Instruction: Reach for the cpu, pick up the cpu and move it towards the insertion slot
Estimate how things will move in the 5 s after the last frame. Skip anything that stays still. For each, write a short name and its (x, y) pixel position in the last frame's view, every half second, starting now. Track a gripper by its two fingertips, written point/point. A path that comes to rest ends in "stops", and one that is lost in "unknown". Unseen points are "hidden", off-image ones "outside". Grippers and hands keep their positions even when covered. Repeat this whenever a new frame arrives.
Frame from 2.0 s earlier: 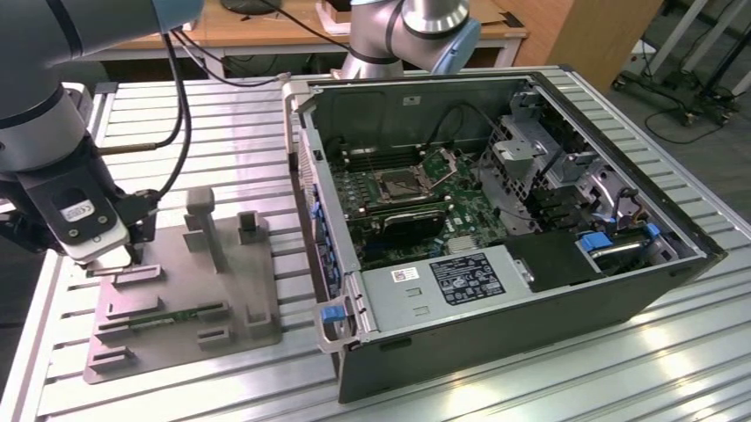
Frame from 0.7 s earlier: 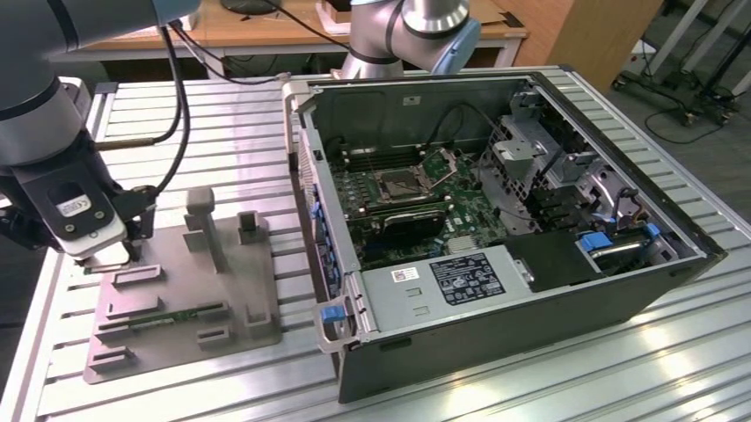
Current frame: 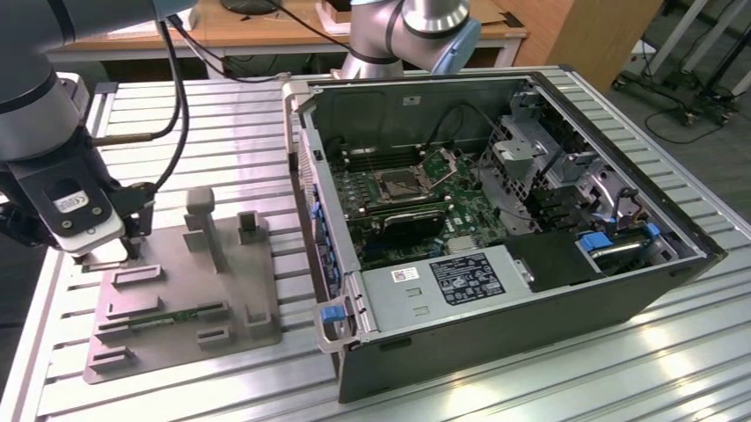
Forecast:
silver CPU chip: (104, 251) (103, 249) (102, 248) (101, 246) (100, 244) (98, 242) (97, 240) (96, 239) stops
gripper: (133, 249)/(87, 254) (132, 248)/(86, 252) (131, 246)/(85, 251) (130, 245)/(84, 250) (129, 243)/(83, 248) (128, 242)/(82, 246) (127, 240)/(81, 245) (127, 239)/(79, 243) stops

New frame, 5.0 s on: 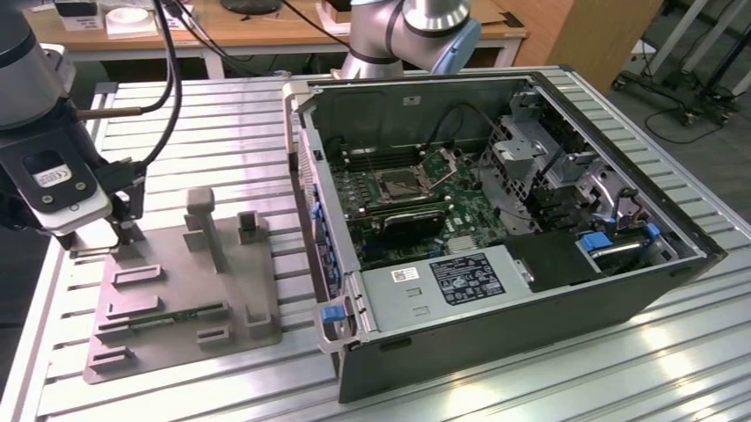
silver CPU chip: (94, 233) (93, 232) (92, 230) (90, 229) (89, 227) (88, 225) (87, 223) (86, 222) (84, 220) stops
gripper: (124, 235)/(76, 239) (124, 233)/(75, 238) (123, 232)/(74, 236) (122, 230)/(73, 235) (121, 229)/(72, 233) (120, 227)/(71, 232) (119, 226)/(70, 230) (119, 224)/(69, 229) (118, 223)/(68, 227) stops

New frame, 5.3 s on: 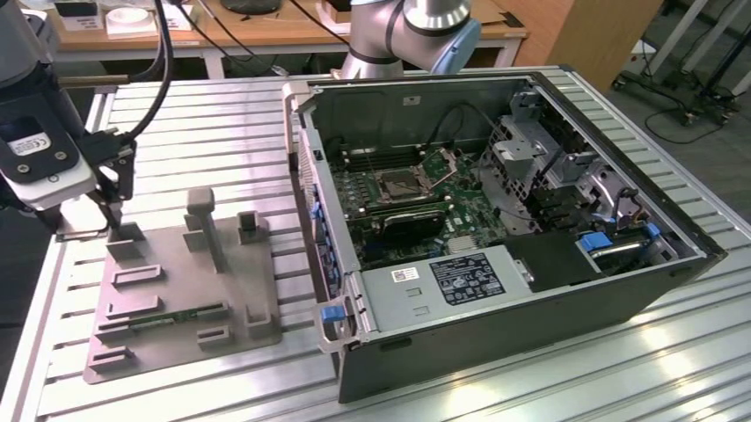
silver CPU chip: (81, 215) (79, 212) (78, 210) (76, 208) (75, 207) (73, 205) (72, 203) (71, 201) (69, 198) stops
gripper: (115, 218)/(64, 222) (114, 216)/(63, 220) (113, 214)/(61, 218) (111, 212)/(60, 216) (110, 210)/(58, 214) (109, 208)/(57, 212) (108, 206)/(55, 209) (107, 203)/(53, 207) (105, 201)/(52, 205) stops

